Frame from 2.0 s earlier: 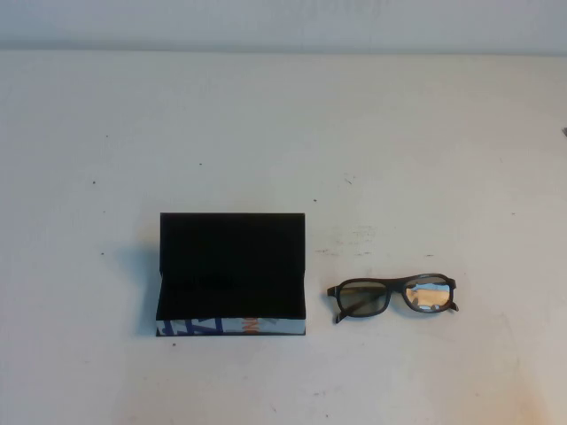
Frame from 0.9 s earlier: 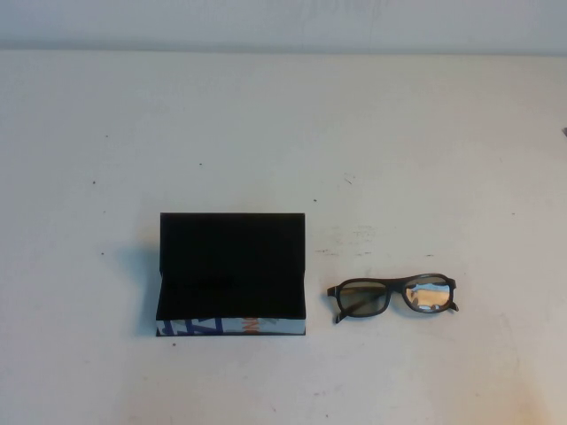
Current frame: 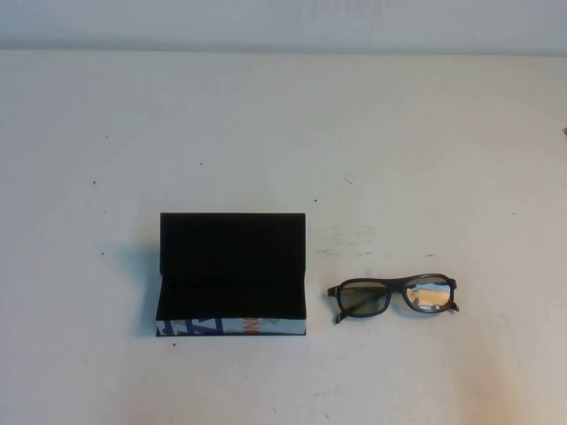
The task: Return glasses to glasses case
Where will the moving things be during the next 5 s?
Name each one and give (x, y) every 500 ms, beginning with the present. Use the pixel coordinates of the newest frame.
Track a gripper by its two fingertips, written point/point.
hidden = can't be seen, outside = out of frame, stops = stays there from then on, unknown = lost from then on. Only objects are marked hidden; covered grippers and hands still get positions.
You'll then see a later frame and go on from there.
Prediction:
black-framed glasses: (392, 297) (392, 297) (392, 297) (392, 297) (392, 297) (394, 298) (396, 300) (398, 303) (414, 286) (268, 270) (239, 294)
robot's right gripper: outside outside (500, 335)/(500, 335) (415, 304)/(415, 275) (403, 298)/(398, 265) (400, 306)/(395, 274) (399, 315)/(392, 283) (401, 312)/(398, 299) (413, 296)/(412, 290) (272, 271)/(271, 265) (240, 297)/(239, 292)

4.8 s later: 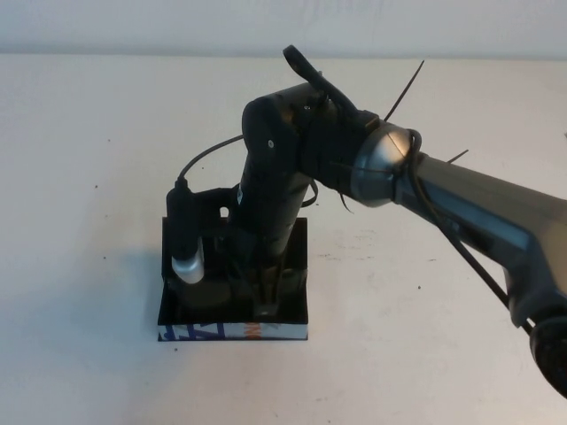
black-framed glasses: (240, 290) (237, 298) (237, 300) (236, 299) (236, 298) (236, 297) (236, 294) (236, 280) (236, 280) (236, 287) (236, 286)
black glasses case with printed sides: (234, 279) (233, 275) (233, 275) (233, 275) (234, 274) (234, 273) (235, 271) (237, 258) (239, 257) (240, 262) (240, 262)
robot's right gripper: (240, 289)/(239, 283) (240, 303)/(239, 297) (238, 307)/(237, 301) (232, 299)/(232, 293) (230, 301)/(230, 295) (233, 303)/(233, 298) (232, 311)/(233, 292) (231, 285)/(233, 254) (235, 303)/(236, 278) (234, 308)/(237, 278) (235, 299)/(238, 268)

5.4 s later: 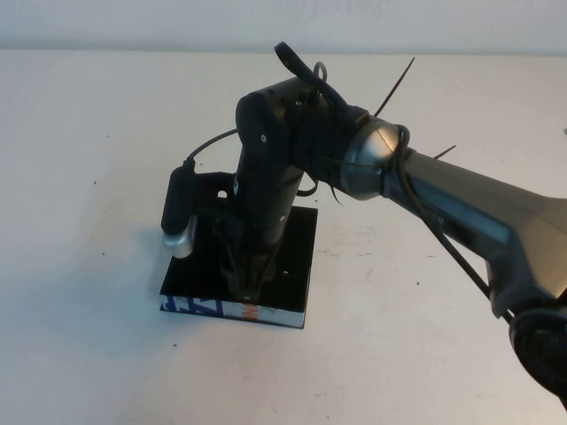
robot's right gripper: (238, 288)/(240, 265) (239, 283)/(240, 270) (239, 286)/(241, 273) (240, 287)/(241, 274) (239, 283)/(240, 274) (240, 279)/(240, 277) (240, 280)/(240, 279) (245, 276)/(245, 275) (242, 276)/(242, 275) (243, 274)/(244, 273) (242, 280)/(246, 267)

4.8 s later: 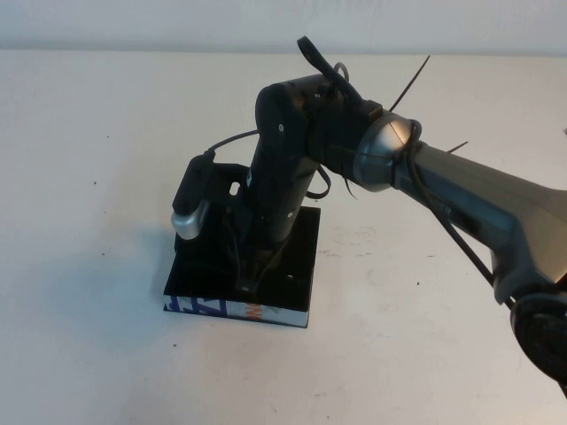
black glasses case with printed sides: (244, 262) (244, 262) (244, 262) (244, 262) (244, 262) (244, 262) (244, 262) (244, 262) (244, 264) (244, 266) (242, 275)
robot's left gripper: outside outside outside outside outside (0, 322)/(0, 322) (146, 334)/(146, 334) (189, 314)/(189, 314) (206, 319)/(206, 319) (209, 316)/(209, 316) (209, 312)/(209, 312)
robot's right gripper: (243, 276)/(244, 272) (248, 277)/(254, 252) (245, 210)/(246, 207) (247, 202)/(247, 202) (242, 204)/(242, 204) (249, 199)/(249, 199) (265, 189)/(265, 189) (270, 159)/(270, 159) (269, 173)/(269, 173) (265, 219)/(265, 219) (236, 215)/(236, 215)

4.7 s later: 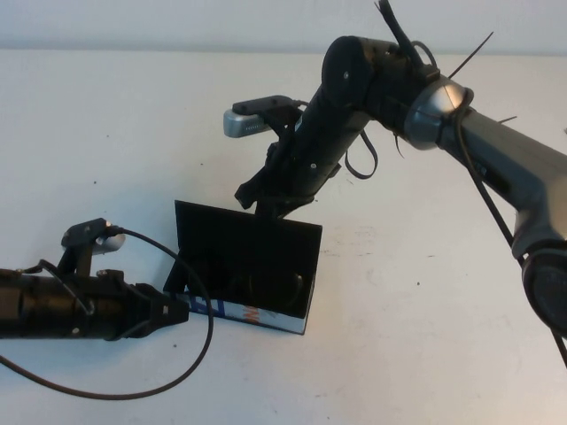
black glasses case with printed sides: (244, 267) (240, 281) (239, 286) stops
robot's left gripper: (209, 314)/(209, 314) (209, 312)/(209, 312) (199, 309)/(199, 309) (156, 253)/(156, 253) outside outside outside outside outside stops
robot's right gripper: (264, 223)/(264, 223) (222, 225)/(222, 225) (219, 257)/(220, 257) (226, 282)/(227, 282) (240, 197)/(240, 197) (395, 237)/(395, 237) (531, 311)/(532, 311) (542, 382)/(542, 382) outside outside outside

